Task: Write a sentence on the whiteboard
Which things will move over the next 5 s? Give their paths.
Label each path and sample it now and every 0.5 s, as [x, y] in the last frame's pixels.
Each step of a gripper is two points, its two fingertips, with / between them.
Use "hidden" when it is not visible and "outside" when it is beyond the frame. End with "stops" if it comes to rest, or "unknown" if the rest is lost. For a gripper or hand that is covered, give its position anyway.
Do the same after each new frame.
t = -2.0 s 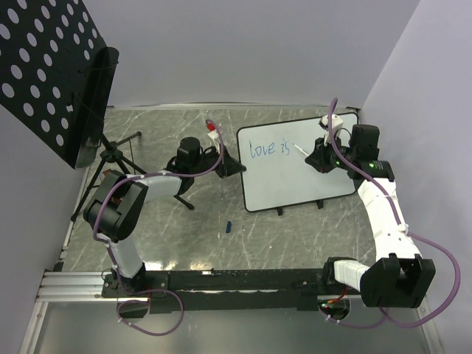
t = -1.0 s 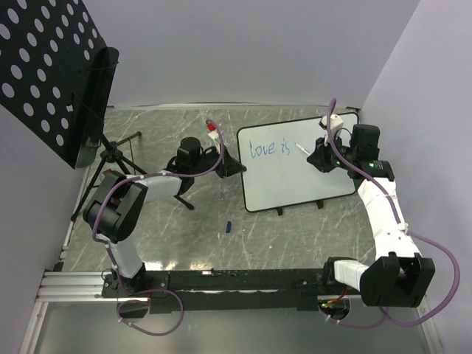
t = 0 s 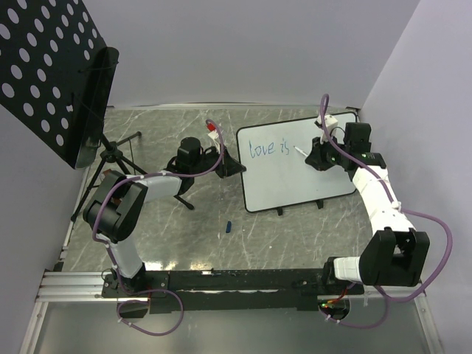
white marker pen: [305, 154] [306, 154] [308, 150] [306, 149] [305, 153] [305, 154] [306, 157] [309, 156] [311, 150] stops
robot's right gripper: [307, 160]/[308, 159] [308, 158]/[310, 158] [309, 154]/[311, 154] [307, 155]/[308, 155] [306, 158]/[307, 157] [307, 160]/[308, 159] [308, 163]/[310, 162] [309, 163]/[311, 162] [313, 155]/[315, 154] stops

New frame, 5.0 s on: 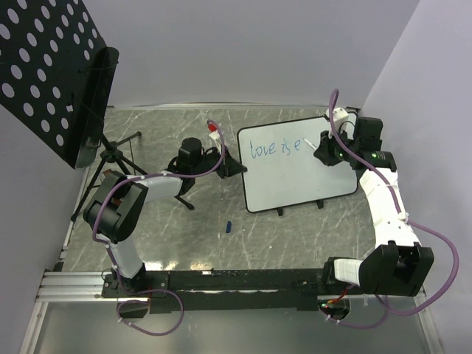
white marker pen: [314, 148] [313, 148] [312, 147] [311, 147] [311, 154] [311, 155] [314, 146] [316, 148] [314, 158] [316, 151] [319, 147]
robot's right gripper: [315, 153]/[317, 152] [314, 153]/[316, 152] [313, 153]/[315, 152] [313, 152]/[315, 151] [312, 158]/[314, 157] [312, 160]/[314, 159] [314, 151]/[316, 150] [317, 151]/[319, 150] [315, 163]/[317, 163] [316, 156]/[318, 156] [320, 153]/[322, 152]

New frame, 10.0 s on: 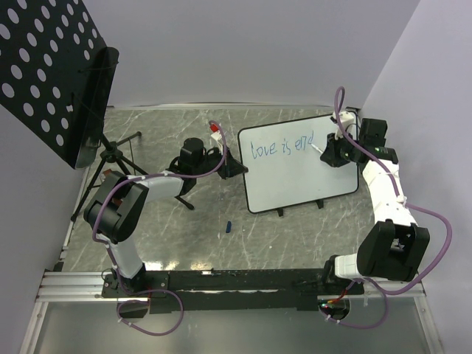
white marker pen: [321, 152] [323, 147] [323, 147] [324, 152] [326, 150] [328, 145] stops
robot's right gripper: [322, 157]/[324, 156] [323, 151]/[325, 151] [323, 152]/[325, 151] [324, 157]/[326, 156] [327, 155]/[329, 154] [328, 151]/[330, 151] stops

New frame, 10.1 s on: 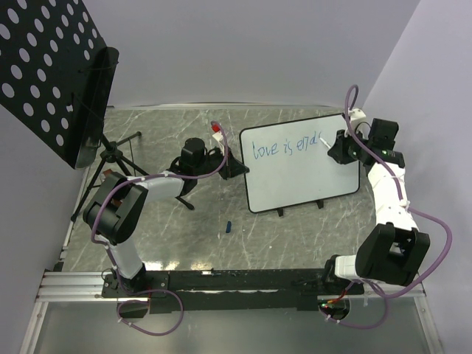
white marker pen: [330, 148] [330, 153] [333, 149] [332, 149] [334, 149] [335, 145] [332, 147] [331, 151] [336, 150] [340, 145] [341, 142]
robot's right gripper: [329, 152]/[331, 151] [329, 159]/[331, 158] [332, 153]/[334, 153] [331, 154]/[333, 153] [333, 153]/[335, 153] [334, 149]/[336, 148] [331, 151]/[333, 151] [331, 156]/[333, 155] [337, 156]/[338, 156] [339, 150]/[341, 149] [339, 147]/[341, 147]

